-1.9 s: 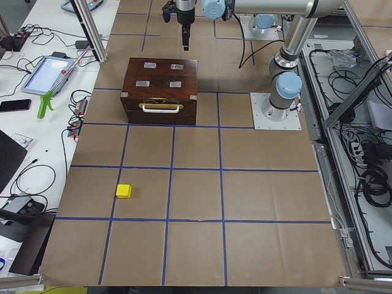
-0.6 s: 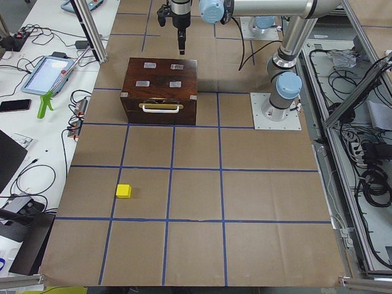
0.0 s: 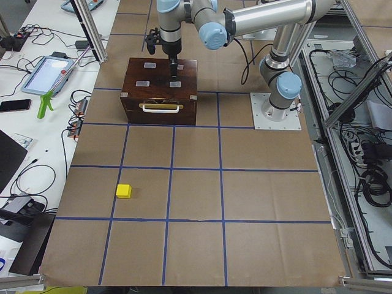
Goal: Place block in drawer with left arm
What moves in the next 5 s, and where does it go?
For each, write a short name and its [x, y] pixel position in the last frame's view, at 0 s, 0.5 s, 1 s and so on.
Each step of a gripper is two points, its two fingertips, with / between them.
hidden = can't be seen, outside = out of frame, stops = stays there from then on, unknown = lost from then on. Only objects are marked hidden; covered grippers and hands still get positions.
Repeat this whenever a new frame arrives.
robot's left gripper: [174, 81]/[173, 66] [164, 101]/[163, 85] [159, 112]/[159, 94] [162, 116]/[161, 97] [162, 120]/[161, 101] [161, 123]/[160, 105] [158, 125]/[158, 107] [158, 127]/[157, 109] [158, 129]/[157, 111] [157, 130]/[157, 113] [158, 137]/[158, 119]

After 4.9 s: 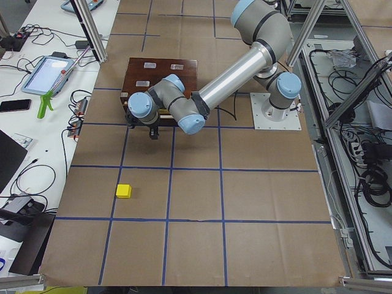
wooden drawer with white handle: [160, 98] [159, 104] [159, 110] [158, 116] [158, 118] stops
robot's left gripper: [157, 134]/[157, 116] [159, 143]/[159, 125] [160, 149]/[160, 130] [161, 156]/[161, 138] [160, 161]/[161, 142] [157, 159]/[158, 140] [145, 165]/[147, 145] [127, 182]/[130, 161] [118, 196]/[122, 175] [118, 201]/[122, 181] [121, 199]/[124, 180]

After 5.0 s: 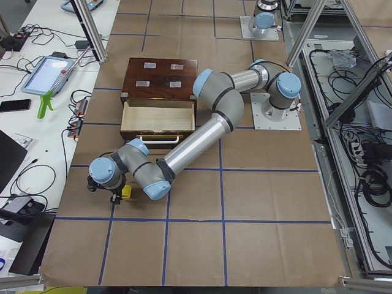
yellow block: [124, 191] [123, 190] [123, 187] [135, 167] [148, 147] [161, 126] [167, 113] [171, 104] [171, 110] [171, 115] [170, 119]
robot's left gripper: [121, 198]/[124, 180] [122, 196]/[124, 184] [120, 193]/[122, 182] [130, 177]/[132, 165] [146, 155]/[147, 143] [159, 134]/[159, 122] [166, 116]/[165, 106] [170, 111]/[169, 102] [169, 115]/[168, 106] [169, 116]/[169, 107] [168, 117]/[168, 101]

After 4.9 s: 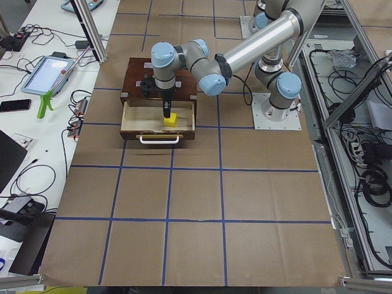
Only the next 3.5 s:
robot's left gripper: [168, 117]/[168, 103] [169, 112]/[169, 97] [177, 92]/[175, 77] [182, 67]/[178, 54] [187, 54]/[183, 42] [188, 53]/[187, 41] stops

